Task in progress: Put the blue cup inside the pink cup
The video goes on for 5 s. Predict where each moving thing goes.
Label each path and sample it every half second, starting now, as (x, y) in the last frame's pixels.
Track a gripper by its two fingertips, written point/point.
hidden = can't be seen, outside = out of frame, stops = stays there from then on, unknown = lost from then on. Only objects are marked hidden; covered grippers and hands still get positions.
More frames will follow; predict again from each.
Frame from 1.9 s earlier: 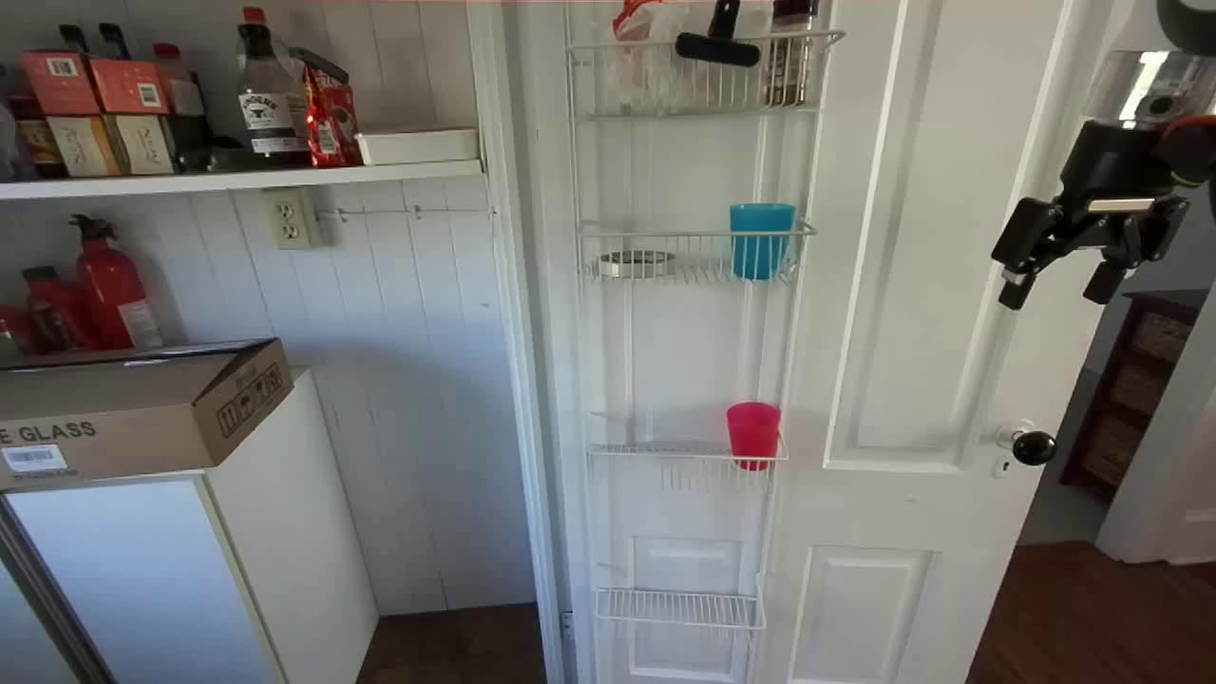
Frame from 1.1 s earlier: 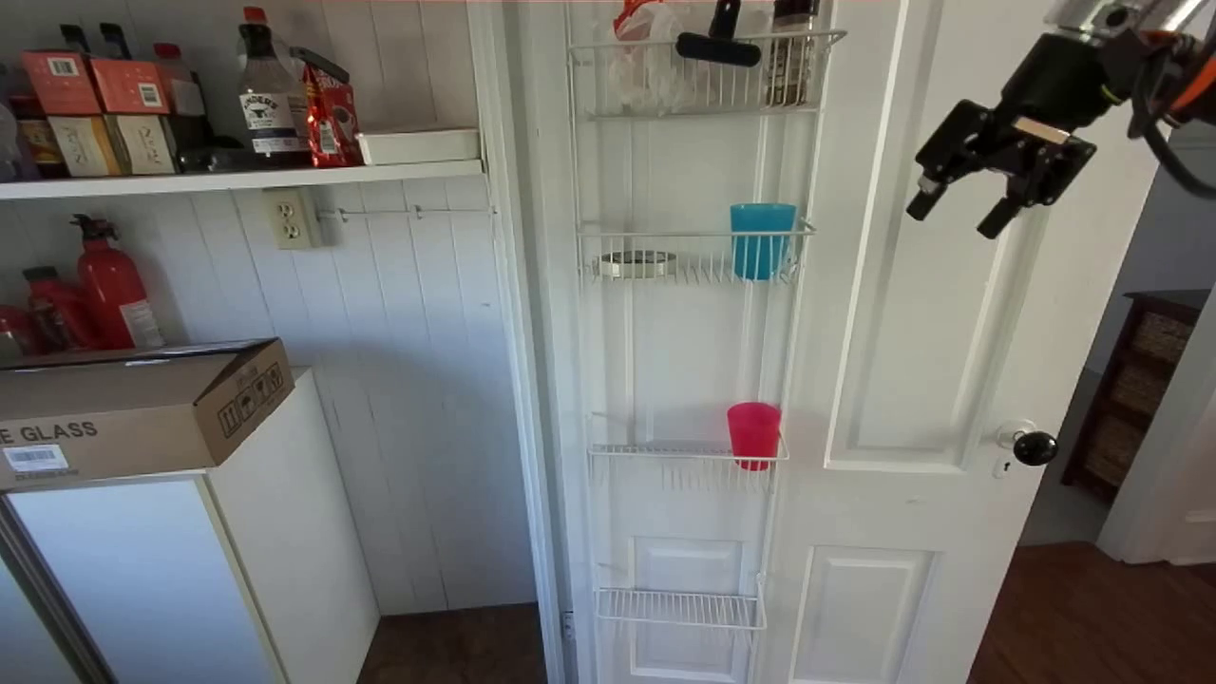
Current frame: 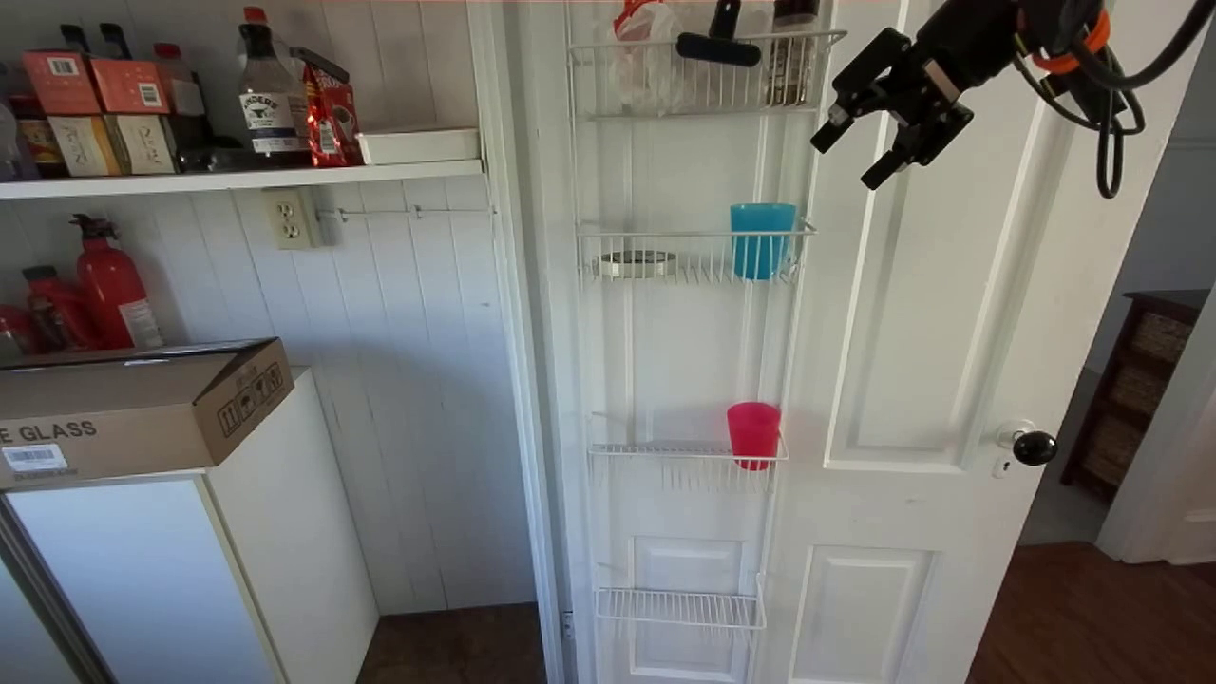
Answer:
blue cup: (762, 241) (762, 241) (762, 241) (762, 241) (762, 241) (762, 241) (762, 241) (762, 241) (762, 241) (761, 224) (760, 204)
gripper: (865, 184)/(818, 150) (843, 193)/(795, 169) (826, 203)/(774, 185) (814, 220)/(765, 205) (824, 217)/(769, 203) (820, 201)/(777, 195) (809, 193)/(762, 187) (803, 203)/(764, 199) (797, 211)/(767, 208) (787, 216)/(785, 216) (793, 194)/(791, 193)

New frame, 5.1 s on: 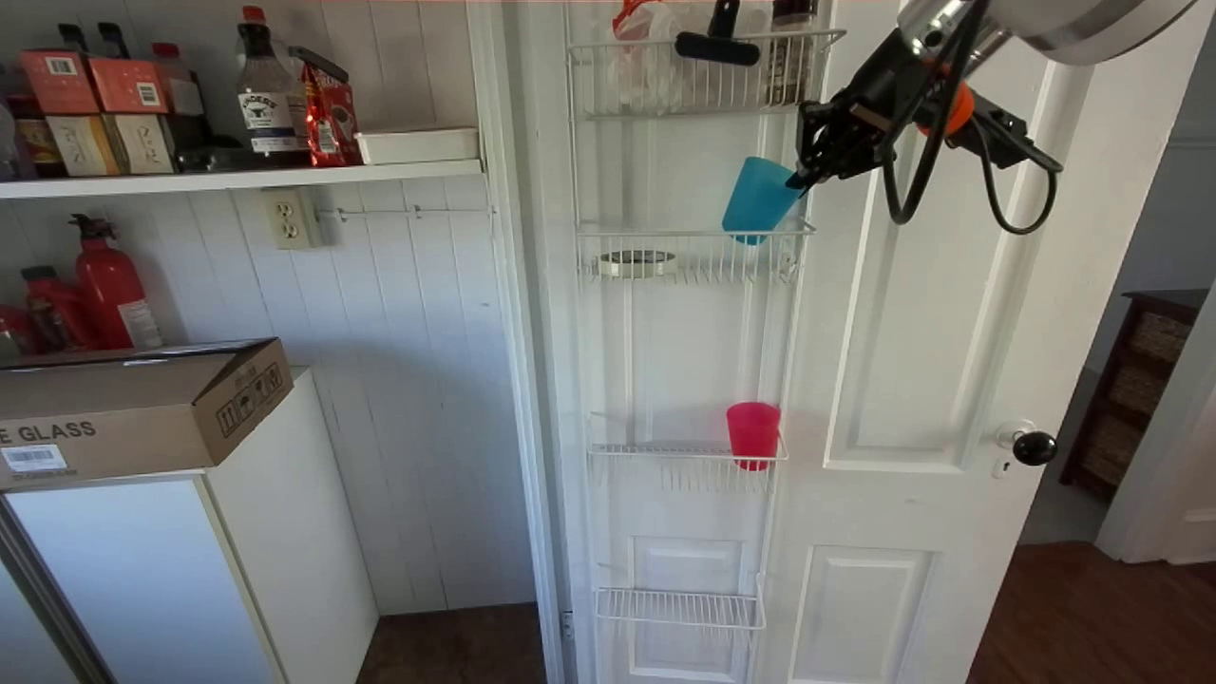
blue cup: (760, 201) (783, 190) (810, 184) (847, 224) (880, 300) (876, 359) (874, 361) (850, 356) (825, 368) (803, 380) (785, 382)
gripper: (792, 190)/(790, 190) (807, 170)/(805, 168) (842, 183)/(840, 181) (884, 211)/(882, 208) (909, 301)/(907, 299) (908, 358)/(906, 357) (907, 360)/(905, 359) (886, 359)/(884, 357) (859, 376)/(857, 374) (835, 387)/(833, 385) (815, 385)/(813, 384)

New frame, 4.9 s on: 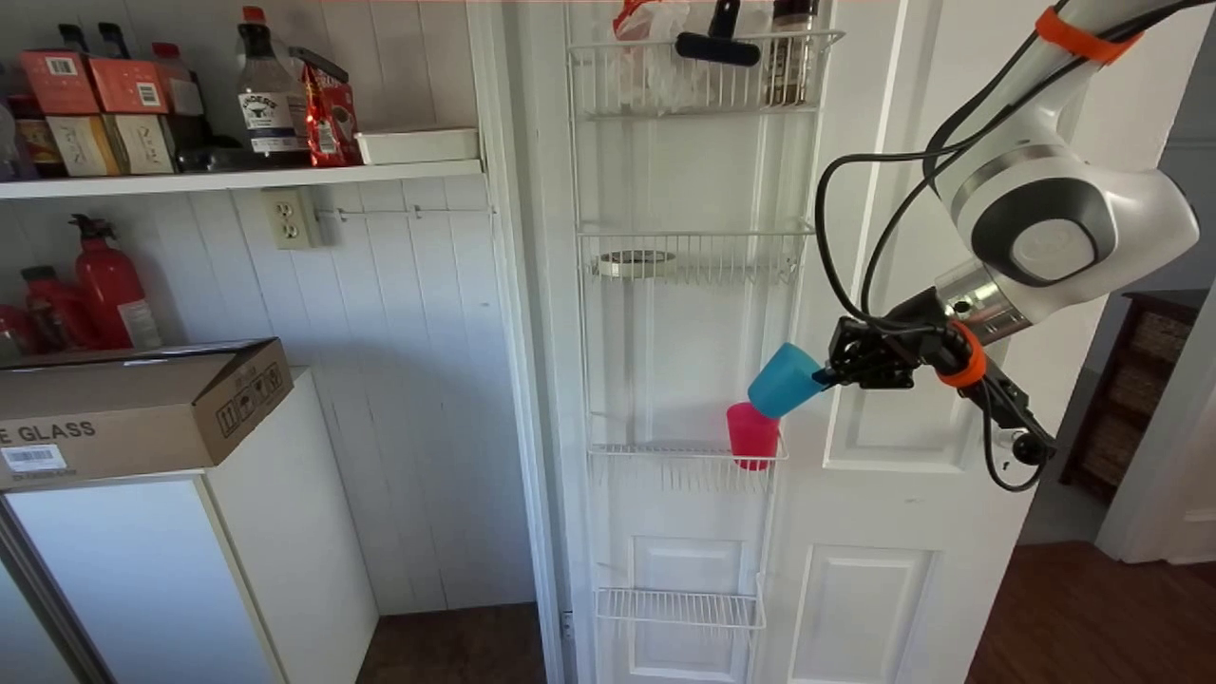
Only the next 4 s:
blue cup: (787, 382) (777, 384) (773, 389) (776, 401) (770, 410) (721, 422) (732, 424) stops
pink cup: (754, 435) (754, 435) (752, 435) (753, 435) (745, 437) (723, 435) stops
gripper: (816, 386)/(815, 385) (806, 387)/(804, 386) (802, 391)/(800, 390) (803, 400)/(801, 399) (803, 408)/(802, 407) (806, 409)/(793, 404) (824, 411)/(786, 398) (853, 419)/(803, 403) (914, 418)/(858, 396)

